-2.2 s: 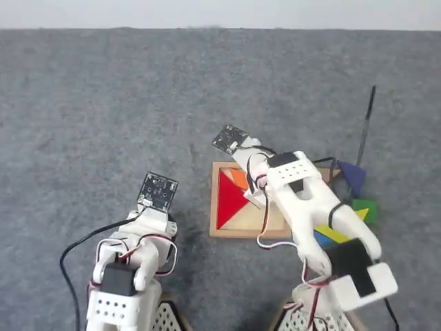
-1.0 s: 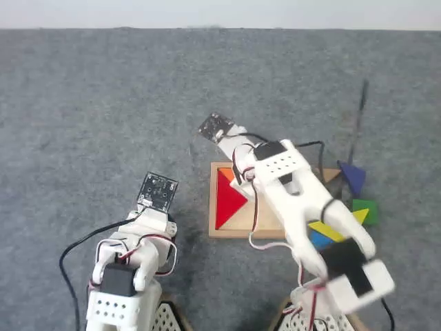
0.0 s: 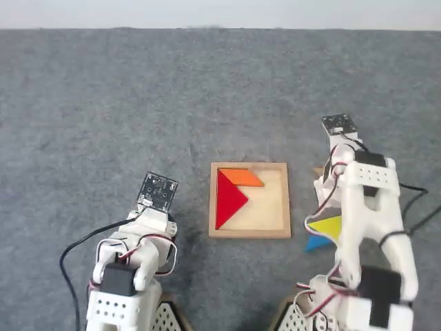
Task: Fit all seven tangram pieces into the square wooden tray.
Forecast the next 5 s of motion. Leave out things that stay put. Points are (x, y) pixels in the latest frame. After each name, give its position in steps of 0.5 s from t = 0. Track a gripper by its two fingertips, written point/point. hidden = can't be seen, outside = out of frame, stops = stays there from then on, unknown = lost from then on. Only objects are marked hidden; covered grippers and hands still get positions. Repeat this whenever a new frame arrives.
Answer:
small tan triangle: (327, 173) hidden hidden (327, 173) (327, 169) (329, 169) (329, 169) (329, 168) (323, 167) (314, 166) (303, 167)
right gripper: (331, 195)/(340, 192) (323, 175)/(336, 174) (322, 170)/(336, 174) (320, 165)/(336, 175) (319, 161)/(337, 173) (322, 162)/(337, 173) (324, 163)/(337, 174) (323, 162)/(335, 175) (315, 161)/(328, 173) (306, 161)/(320, 171) (293, 163)/(310, 172)

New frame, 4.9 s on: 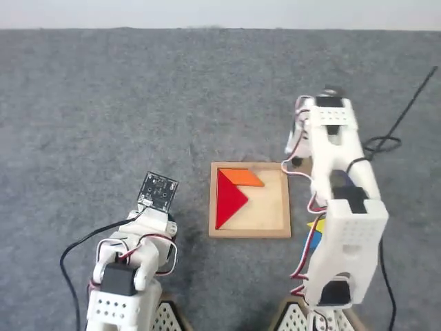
small tan triangle: (307, 165) (285, 176) (263, 188) (246, 201) (247, 212) (247, 212) (247, 212) hidden hidden (260, 194) (252, 190)
right gripper: (298, 161)/(314, 170) (277, 172)/(293, 179) (255, 183)/(271, 189) (238, 191)/(254, 197) (243, 193)/(257, 195) (251, 206)/(261, 201) (252, 214)/(261, 209) (255, 210)/(264, 206) (258, 206)/(267, 203) (267, 195)/(274, 193) (257, 193)/(265, 191)

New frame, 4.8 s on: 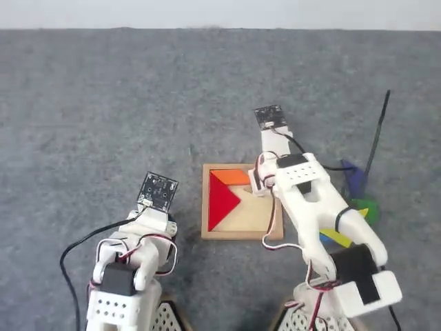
small tan triangle: (257, 190) (245, 190) (240, 190) stops
large yellow triangle: (340, 226) (340, 226) (340, 226) (340, 226) (340, 226) (340, 226) (347, 203) (346, 200) (349, 193) (354, 186) (350, 182)
purple triangle: (354, 177) (354, 177) (354, 177) (354, 177) (354, 177) hidden (350, 158) (347, 157) (347, 154) (347, 152) (345, 150)
green square: (365, 212) (365, 212) (365, 212) (365, 212) hidden hidden hidden hidden hidden (385, 196) (384, 195)
right gripper: (265, 191)/(272, 189) (246, 195)/(253, 193) (246, 199)/(254, 196) (283, 208)/(291, 204) (327, 217)/(335, 214) (335, 220)/(343, 221) (339, 199)/(348, 200) (343, 188)/(356, 190) (336, 187)/(356, 193) (338, 182)/(361, 190) (339, 179)/(364, 184)

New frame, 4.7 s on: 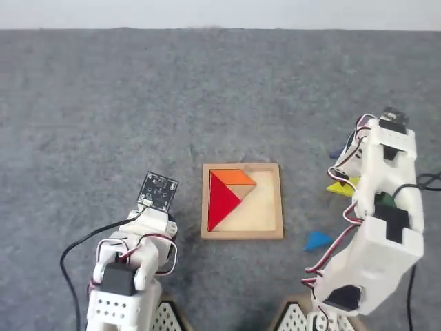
large yellow triangle: (356, 183) (347, 182) (337, 180) (327, 179) (323, 180) (323, 180) (325, 180) (328, 180) (328, 175) (327, 169) (291, 172)
purple triangle: (347, 152) (344, 150) (340, 148) (336, 146) (335, 146) hidden hidden hidden hidden hidden (335, 146)
right gripper: (341, 179)/(365, 188) (338, 178)/(362, 182) (335, 177)/(360, 177) (332, 177)/(357, 172) (329, 172)/(351, 166) (318, 167)/(342, 172) (312, 169)/(337, 178) (314, 173)/(336, 180) (317, 175)/(333, 181) (320, 177)/(330, 181) (284, 180)/(295, 183)

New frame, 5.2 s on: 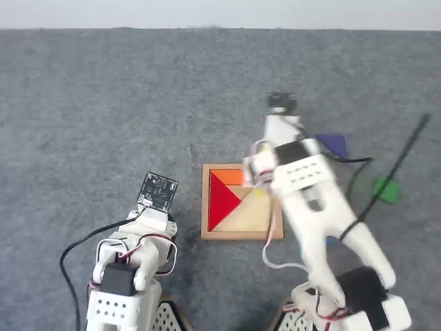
large yellow triangle: (266, 174) (243, 166) (241, 159) (241, 159) (240, 161) (229, 171) (229, 177) (229, 179) (230, 182) (231, 186) (236, 190)
right gripper: (260, 181)/(271, 183) (233, 188)/(245, 188) (241, 159)/(258, 158) (236, 138)/(249, 137) (239, 145)/(249, 143) (229, 158)/(238, 156) (228, 154)/(236, 152) (227, 162)/(235, 159) (226, 170)/(233, 167) (225, 179)/(232, 176) (227, 193)/(234, 189)

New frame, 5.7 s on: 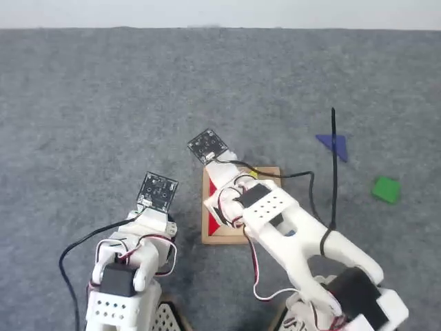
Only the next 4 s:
large yellow triangle: (243, 197) (253, 210) (259, 219) stops
right gripper: (229, 213)/(236, 208) (242, 212)/(248, 208) (274, 209)/(282, 206) (277, 214)/(285, 211) (260, 222)/(267, 219) (245, 229)/(253, 226) (271, 199)/(279, 197) (267, 196)/(274, 194) (265, 200)/(273, 198)

